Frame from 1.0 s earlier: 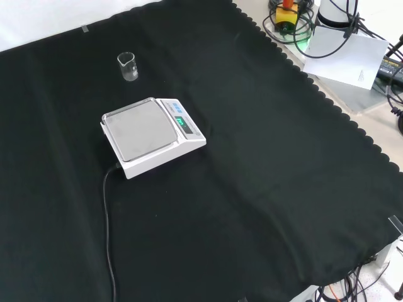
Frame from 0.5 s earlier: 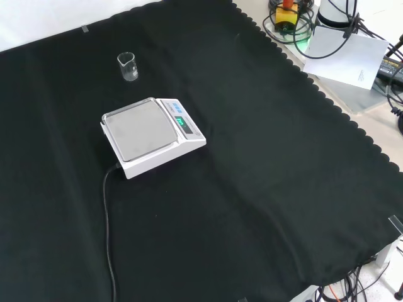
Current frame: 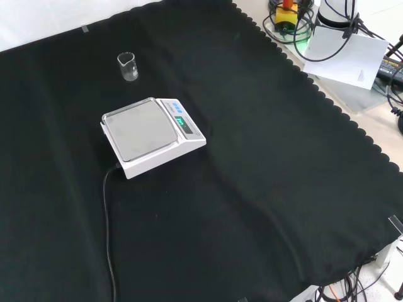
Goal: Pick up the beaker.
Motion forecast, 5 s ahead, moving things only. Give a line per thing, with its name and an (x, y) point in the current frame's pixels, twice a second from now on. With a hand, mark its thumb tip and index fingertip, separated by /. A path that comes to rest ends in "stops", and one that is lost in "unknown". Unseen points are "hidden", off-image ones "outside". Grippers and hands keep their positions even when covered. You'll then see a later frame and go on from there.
white and black robot hand: outside outside (164, 14)/(120, 7) (155, 17)/(112, 10) (141, 27)/(99, 23) (136, 37)/(96, 35) (137, 44)/(99, 43) (139, 52)/(103, 51) (139, 58)/(105, 57) (140, 62)/(107, 62) (144, 65)/(104, 64)

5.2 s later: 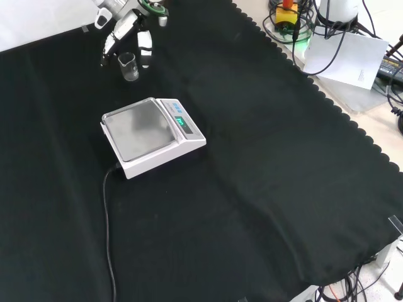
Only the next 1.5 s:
small clear glass beaker: (128, 67) (129, 67) (137, 61) (133, 51)
white and black robot hand: (145, 67)/(103, 65) (145, 69)/(113, 71) (141, 67)/(122, 68) (137, 55)/(117, 57)

